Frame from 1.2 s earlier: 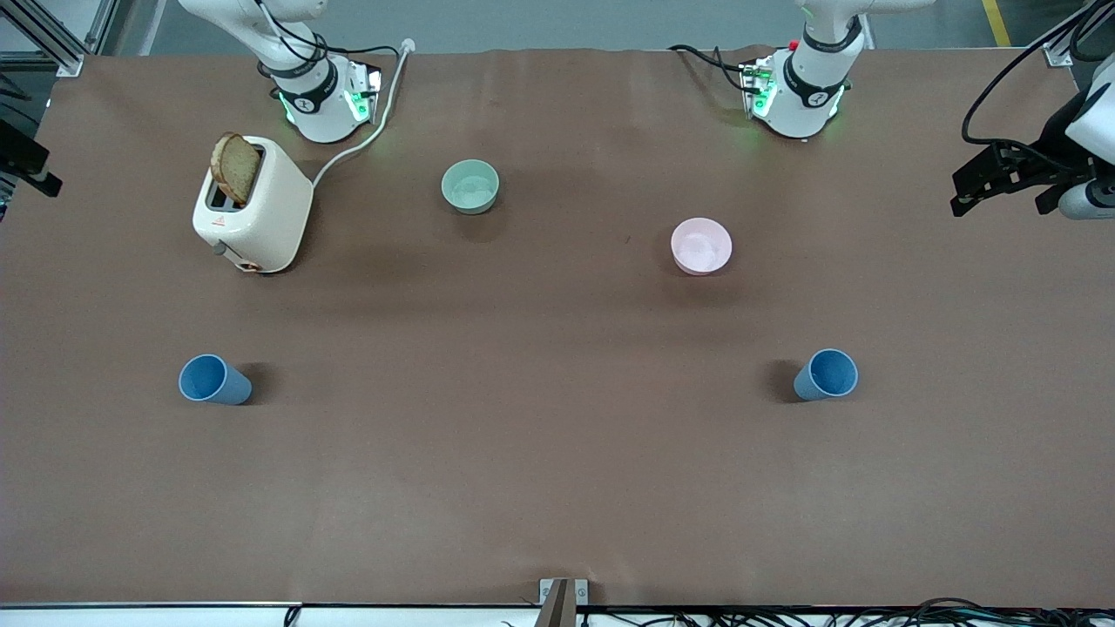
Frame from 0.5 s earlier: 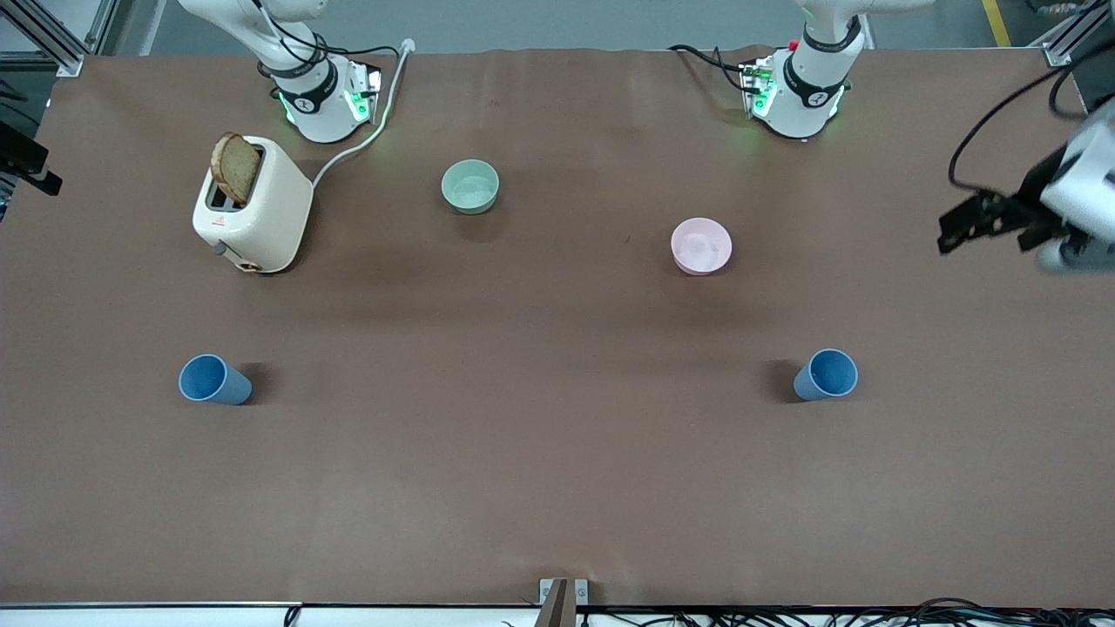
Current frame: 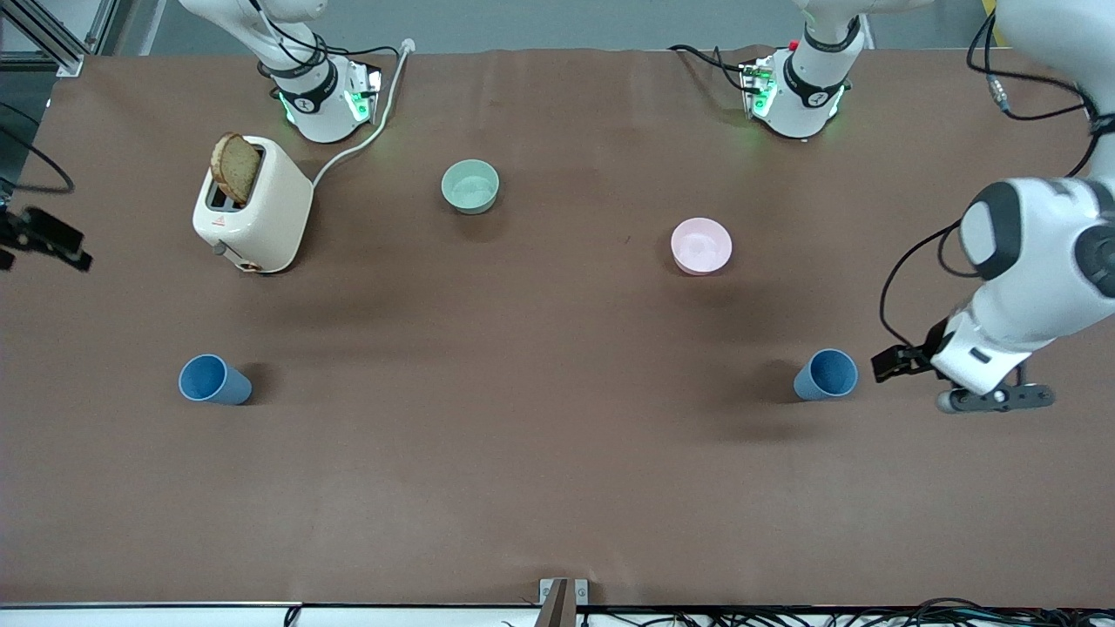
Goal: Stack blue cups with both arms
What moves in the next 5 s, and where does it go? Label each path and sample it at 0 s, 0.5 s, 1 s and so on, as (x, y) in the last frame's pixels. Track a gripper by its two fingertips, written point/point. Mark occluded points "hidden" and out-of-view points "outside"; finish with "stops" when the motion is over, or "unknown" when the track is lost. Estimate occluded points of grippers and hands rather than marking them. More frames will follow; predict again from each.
blue cup: (214, 380) (214, 380) (216, 380) (218, 380) (251, 372) (348, 342) (418, 324) (474, 310) (520, 300) (549, 297) (556, 305)
blue cup: (826, 374) (823, 375) (804, 377) (785, 379) (655, 353) (572, 325) (561, 320) stops
robot's left gripper: (878, 378)/(934, 375) (846, 385)/(883, 383) (841, 378)/(863, 377) (817, 381)/(820, 381) (662, 348)/(664, 348) (576, 318)/(578, 318) (563, 331)/(585, 326) (664, 364)/(719, 345) (876, 330)/(948, 313) (941, 247)/(1016, 237) (949, 208)/(1024, 203)
robot's right gripper: (17, 269)/(89, 270) (109, 347)/(163, 349) (161, 365)/(203, 367) (193, 370)/(205, 372) (222, 370)/(224, 370) (323, 338)/(325, 338) (403, 314)/(405, 315) (463, 295)/(465, 296) (519, 271)/(521, 272) (528, 293)/(530, 294) (535, 294)/(538, 295)

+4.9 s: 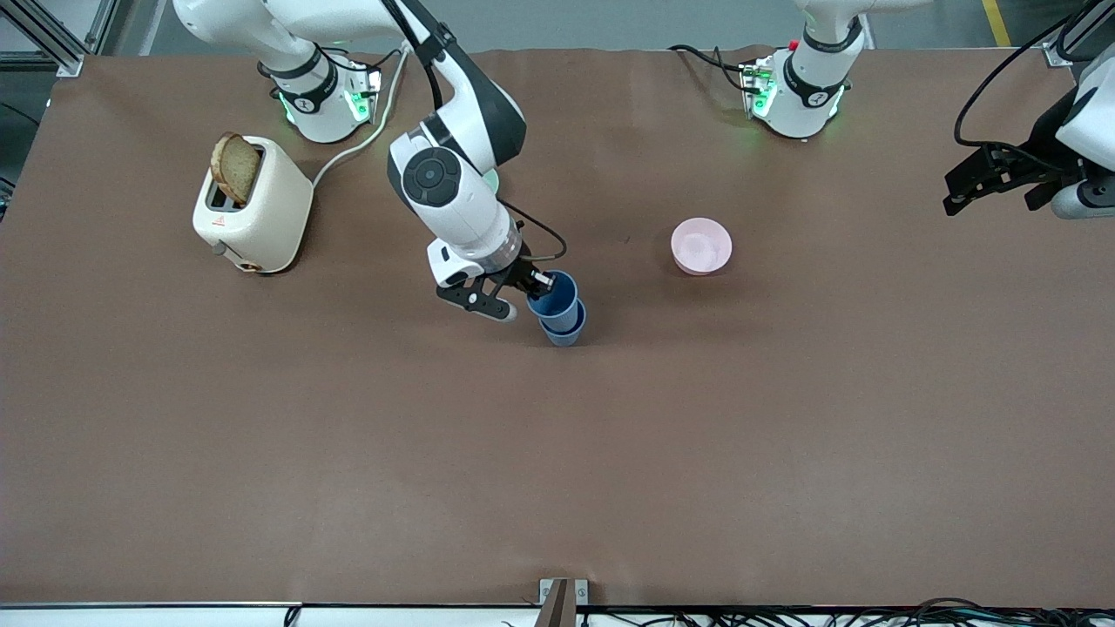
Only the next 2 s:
robot's right gripper: (535, 294)/(537, 294) (514, 297)/(545, 308) (317, 307)/(364, 319) (115, 244)/(174, 253) outside/(49, 169)

